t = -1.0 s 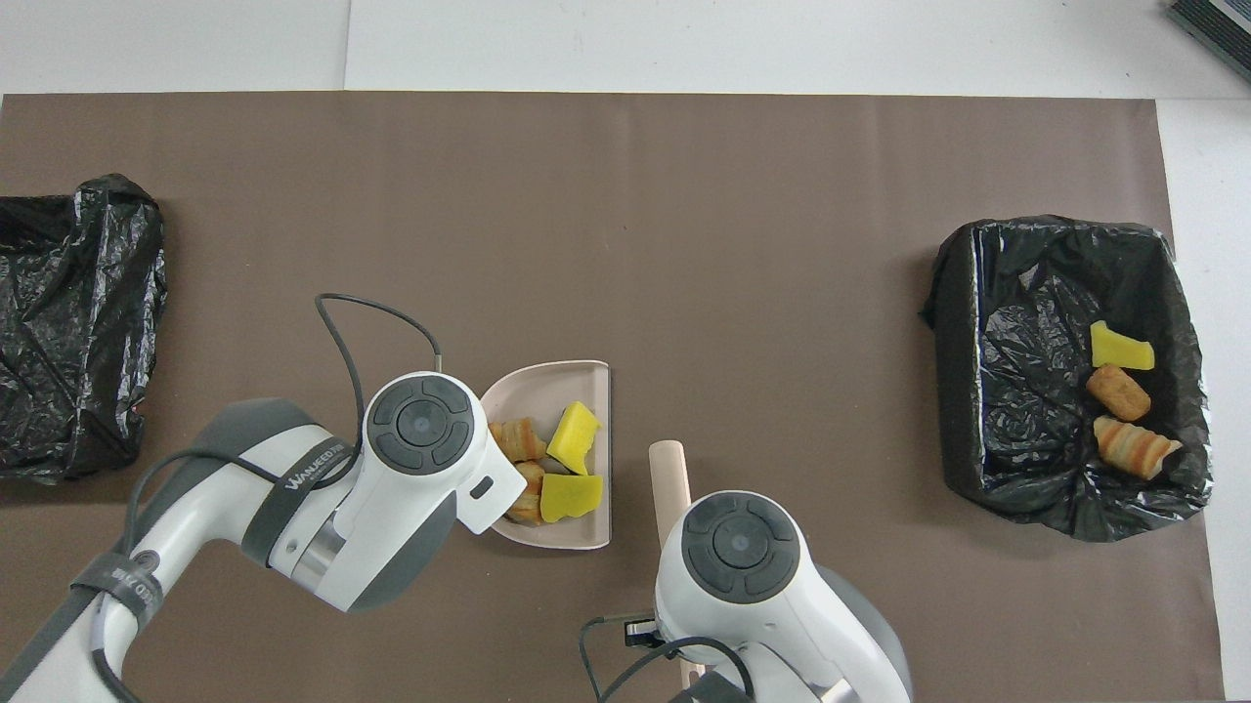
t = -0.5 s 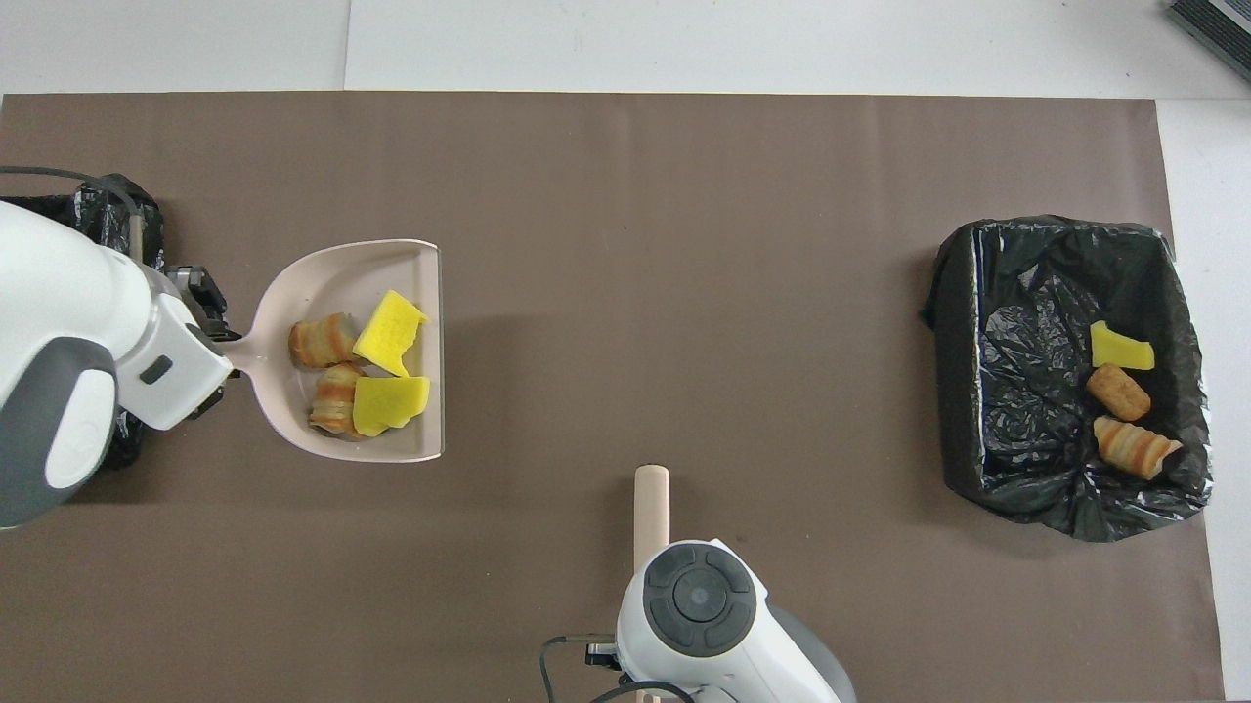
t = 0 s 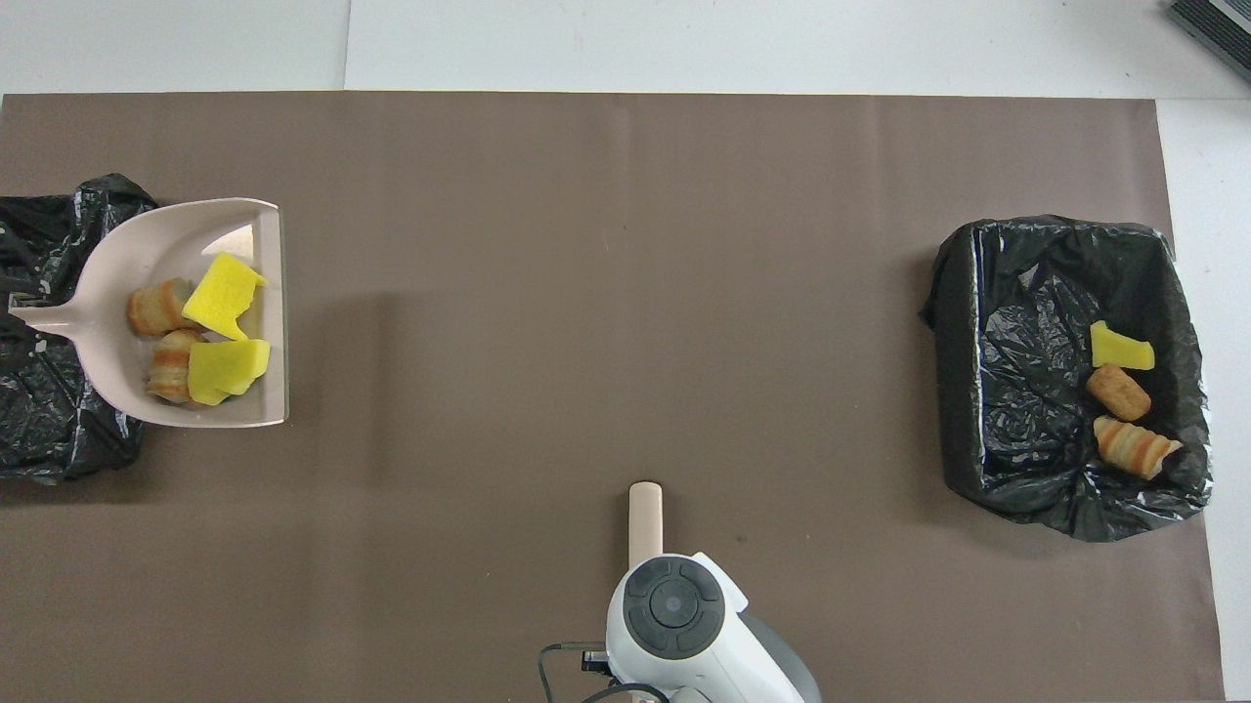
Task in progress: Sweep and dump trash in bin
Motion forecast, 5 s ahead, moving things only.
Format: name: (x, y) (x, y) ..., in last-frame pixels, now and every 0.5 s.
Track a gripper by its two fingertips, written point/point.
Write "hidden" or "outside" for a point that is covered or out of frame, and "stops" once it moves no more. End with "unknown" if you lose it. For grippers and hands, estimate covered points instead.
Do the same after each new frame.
beige dustpan: (164, 312) (37, 305) (8, 314) hidden hidden hidden hidden (108, 230) (262, 217) (465, 227) (556, 234)
beige brush: (645, 607) (643, 604) (645, 592) (647, 578) stops
yellow-green sponge piece: (223, 293) (57, 284) (2, 289) hidden hidden (50, 335) stops
yellow sponge piece: (227, 369) (64, 361) (6, 363) hidden hidden (2, 389) stops
striped croissant: (162, 307) (35, 293) hidden hidden hidden (10, 311) (10, 311) hidden hidden (10, 311) (10, 311)
striped croissant: (176, 365) (51, 355) hidden hidden hidden (47, 391) (63, 373) stops
left gripper: (16, 301)/(16, 330) outside outside outside outside outside outside outside (157, 233)/(163, 256) (395, 293)/(413, 306) (506, 315)/(528, 322)
right gripper: (635, 615)/(657, 615) (633, 615)/(655, 615) (635, 600)/(656, 600) (636, 580)/(663, 580) (674, 530)/(717, 532) (846, 401)/(878, 410) (1010, 350)/(1030, 368) (1099, 345)/(1105, 372) (1120, 341)/(1123, 369) (1110, 347)/(1112, 376) (1112, 352)/(1114, 381)

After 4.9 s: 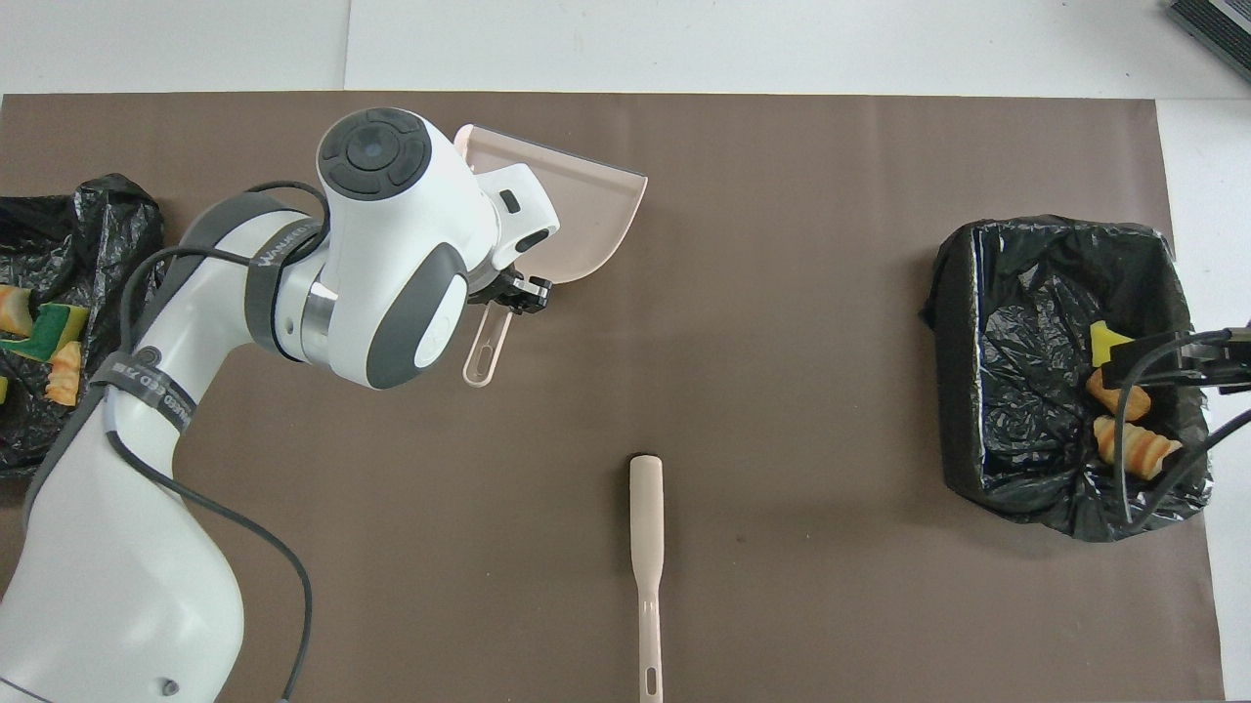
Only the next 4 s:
beige dustpan: (543, 230) (599, 246) (631, 256) stops
left gripper: (489, 314)/(510, 322) (569, 319)/(590, 323) (612, 321)/(643, 323) (594, 302)/(619, 316) (510, 280)/(505, 307) (347, 295)/(339, 322) (175, 338)/(165, 364) (129, 358)/(121, 385) (127, 361)/(119, 389)

